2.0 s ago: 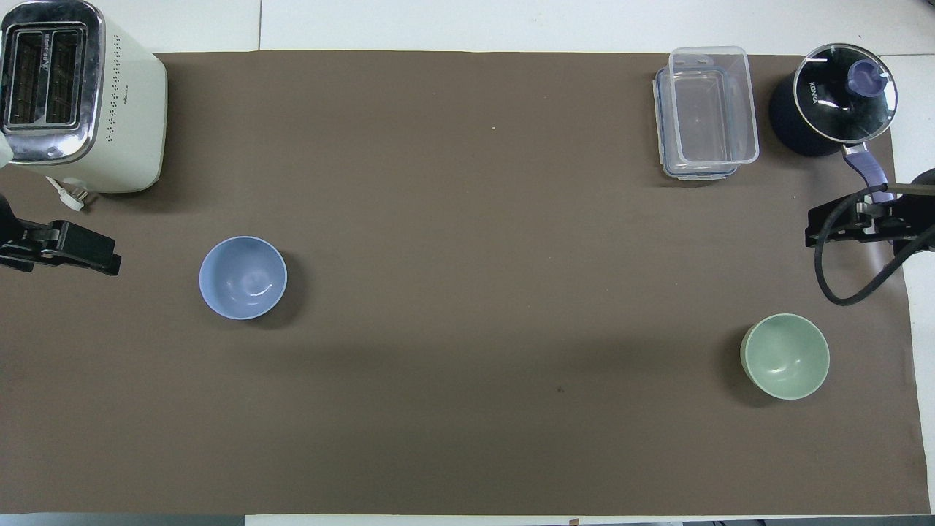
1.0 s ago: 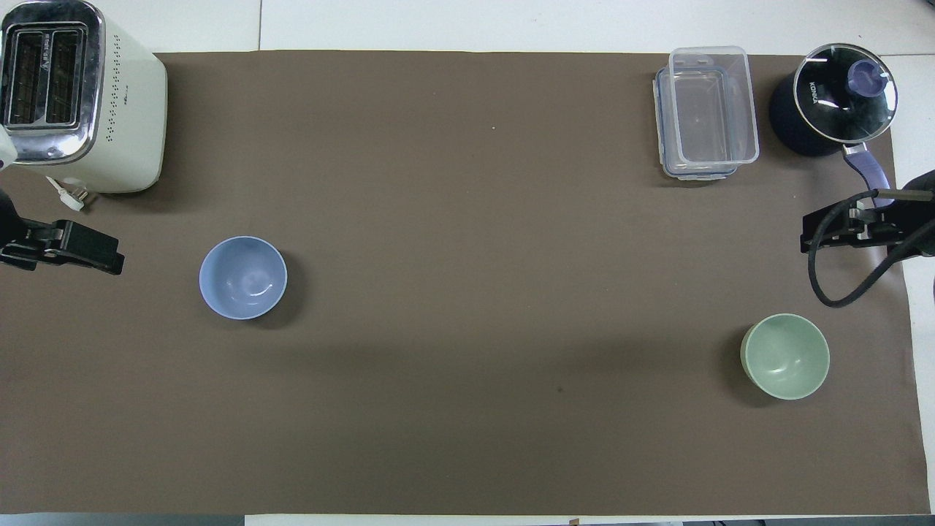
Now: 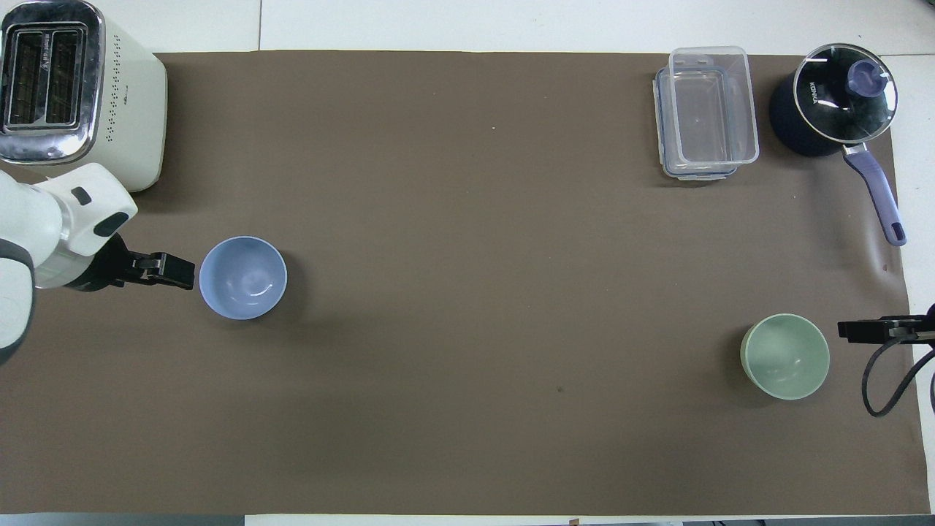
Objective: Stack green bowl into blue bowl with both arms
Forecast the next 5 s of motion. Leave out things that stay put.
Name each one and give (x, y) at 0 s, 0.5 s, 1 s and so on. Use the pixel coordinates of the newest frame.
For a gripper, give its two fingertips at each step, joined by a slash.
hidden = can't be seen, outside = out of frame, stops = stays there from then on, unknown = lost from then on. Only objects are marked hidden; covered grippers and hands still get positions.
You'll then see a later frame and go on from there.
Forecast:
blue bowl: (243, 278) (243, 278) (243, 278) (249, 278) (244, 264) (351, 255) (466, 288) (489, 304) stops
green bowl: (786, 357) (786, 357) (786, 357) (786, 357) (791, 348) (755, 306) (684, 289) (629, 287) (592, 283) (526, 281) (484, 283)
robot's left gripper: (184, 278)/(119, 276) (225, 289)/(170, 286) (234, 282)/(183, 280) (219, 281)/(206, 280) (203, 269)/(201, 269) (299, 250)/(297, 251) (438, 304)/(436, 305) (452, 312)/(449, 313) (463, 306)/(433, 315) (364, 253)/(307, 268) (223, 239)/(158, 247)
robot's right gripper: (906, 324)/(844, 328) (871, 333)/(817, 343) (841, 352)/(795, 357) (829, 346)/(808, 348) (824, 346)/(822, 346) (806, 294)/(803, 294) (722, 284)/(720, 284) (677, 284)/(674, 284) (642, 288)/(639, 288) (569, 283)/(567, 282) (525, 288)/(523, 288)

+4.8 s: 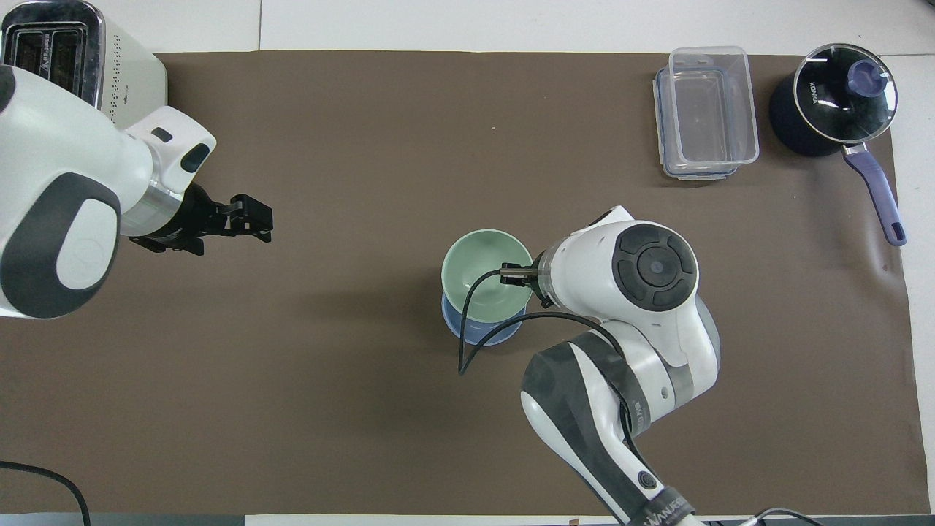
green bowl: (488, 276) (477, 298) (482, 299) stops
robot's left gripper: (262, 232)/(201, 245) (143, 258)/(68, 261) (124, 283)/(45, 280) (129, 269)/(52, 265) stops
robot's right gripper: (532, 280)/(529, 279) (519, 299)/(516, 299) (532, 299)/(529, 300) (529, 295)/(527, 295) (528, 296)/(526, 296) (525, 298)/(523, 298) (563, 285)/(521, 286) (701, 266)/(636, 267) (794, 245)/(722, 237) (825, 233)/(752, 220) (837, 233)/(761, 220)

